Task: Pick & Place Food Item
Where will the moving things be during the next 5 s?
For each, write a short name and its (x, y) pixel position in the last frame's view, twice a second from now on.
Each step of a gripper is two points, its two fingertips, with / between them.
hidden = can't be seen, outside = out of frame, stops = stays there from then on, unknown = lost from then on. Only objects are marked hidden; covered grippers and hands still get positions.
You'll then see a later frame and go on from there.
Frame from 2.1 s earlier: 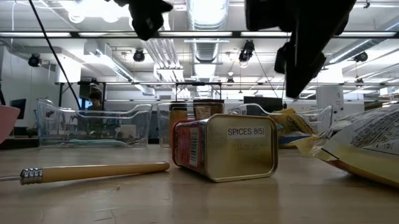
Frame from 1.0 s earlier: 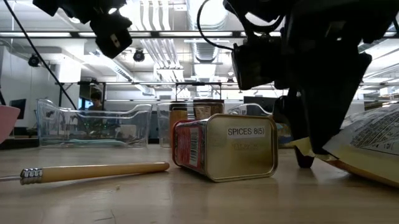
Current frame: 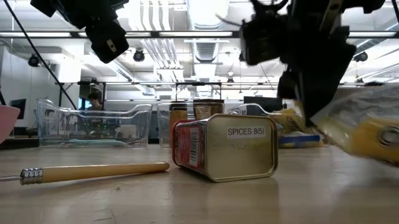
yellow ramen packet: (369, 124) (314, 92) (284, 85) (271, 82) (267, 95) (262, 118) (262, 122) stops
robot's left gripper: (121, 35)/(112, 19) (121, 36)/(112, 20) (123, 38)/(114, 22) (123, 38)/(114, 22) (125, 40)/(117, 25) (121, 44)/(113, 30) (119, 47)/(111, 33) (119, 47)/(111, 33) (119, 47)/(111, 33) (117, 49)/(109, 35) (117, 50)/(109, 36)
robot's right gripper: (314, 125)/(314, 125) (280, 67)/(280, 67) (268, 62)/(268, 62) (262, 63)/(262, 63) (256, 73)/(256, 73) (253, 101)/(253, 101) (257, 110)/(257, 110) (258, 111)/(258, 111) (253, 110)/(263, 112) (250, 105)/(265, 110) (243, 85)/(257, 94)

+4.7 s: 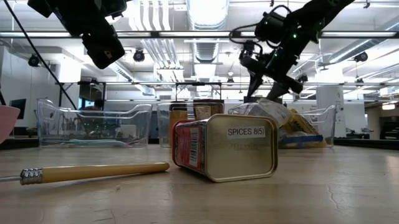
red spice tin: (224, 147) (224, 147) (224, 147) (224, 147) (224, 147) (224, 147) (222, 147) (210, 145) (193, 145) (183, 144) (183, 144)
robot's left gripper: (117, 49)/(109, 35) (117, 50)/(108, 36) (117, 50)/(108, 36) (116, 50)/(109, 35) (116, 62)/(109, 47) (130, 58)/(123, 43) (128, 59)/(122, 45) (127, 59)/(120, 44) (123, 63)/(116, 48) (114, 71)/(107, 58) (113, 72)/(107, 58)
robot's right gripper: (248, 99)/(263, 105) (243, 78)/(256, 87) (243, 76)/(251, 84) (248, 51)/(251, 62) (257, 28)/(254, 48) (236, 25)/(232, 56) (288, 77)/(273, 102) (269, 125)/(262, 138) (228, 131)/(230, 139) (237, 136)/(240, 142) (242, 131)/(243, 141)

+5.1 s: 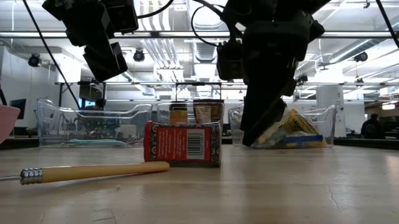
red spice tin: (183, 144) (183, 144) (183, 144) (183, 144) (183, 144) (183, 144) (183, 144) (184, 144) (185, 135) (194, 71) (199, 15)
robot's left gripper: (113, 72)/(107, 58) (114, 72)/(107, 58) (114, 72)/(107, 58) (113, 72)/(106, 59) (111, 73)/(105, 60) (111, 73)/(105, 60) (111, 73)/(105, 59) (111, 73)/(105, 59) (111, 73)/(105, 59) (126, 60)/(118, 47) (158, 11)/(146, 2)
robot's right gripper: (246, 129)/(247, 144) (236, 108)/(237, 133) (212, 67)/(209, 89) (197, 97)/(196, 112) (196, 121)/(196, 123) (215, 152)/(214, 146) (207, 142)/(205, 139) (205, 147)/(204, 141) (206, 148)/(205, 143) (208, 99)/(210, 106) outside/(226, 29)

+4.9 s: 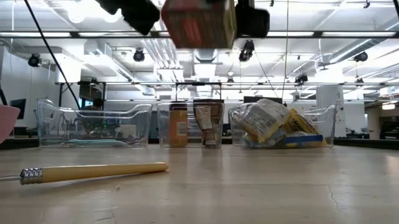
red spice tin: (199, 19) (201, 0) hidden hidden hidden hidden hidden hidden (183, 0) (184, 20) (185, 52)
robot's left gripper: (156, 19)/(145, 10) outside outside outside outside outside outside outside outside (187, 21)/(188, 10) (191, 63)/(197, 58)
robot's right gripper: (216, 7)/(225, 43) outside outside outside outside outside outside outside outside outside outside

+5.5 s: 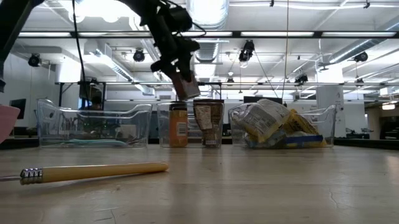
red spice tin: (186, 85) (183, 101) (182, 117) (182, 125) (180, 129) stops
robot's left gripper: (182, 83)/(190, 80) (180, 102)/(188, 100) (180, 114)/(187, 113) (178, 122)/(185, 121) (177, 126)/(181, 126) (176, 126)/(180, 127) (178, 124)/(183, 124) (175, 112)/(182, 111) (164, 78)/(167, 71) (125, 68)/(121, 53) (89, 63)/(73, 33)
robot's right gripper: outside outside outside outside outside outside outside outside outside outside/(262, 5) (264, 15)/(257, 30)

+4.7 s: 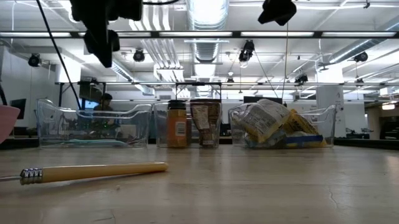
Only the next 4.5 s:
yellow-handled spoon: (69, 173) (69, 173) (69, 173) (69, 173) (69, 173) (65, 171) (69, 169) (72, 165) (76, 162) (77, 161)
robot's left gripper: (109, 68)/(103, 48) (66, 65)/(37, 26) (69, 67)/(66, 6) (53, 130)/(61, 107) (52, 166)/(40, 158) (37, 189)/(27, 194) (46, 189)/(44, 191) (64, 153)/(63, 153) (74, 137)/(74, 137) (75, 145)/(57, 146)
robot's right gripper: (273, 3)/(262, 20) (261, 15)/(257, 31) (287, 44)/(291, 50) (309, 15)/(314, 28) (315, 16)/(319, 29) (320, 35)/(324, 46) (316, 30)/(321, 42) stops

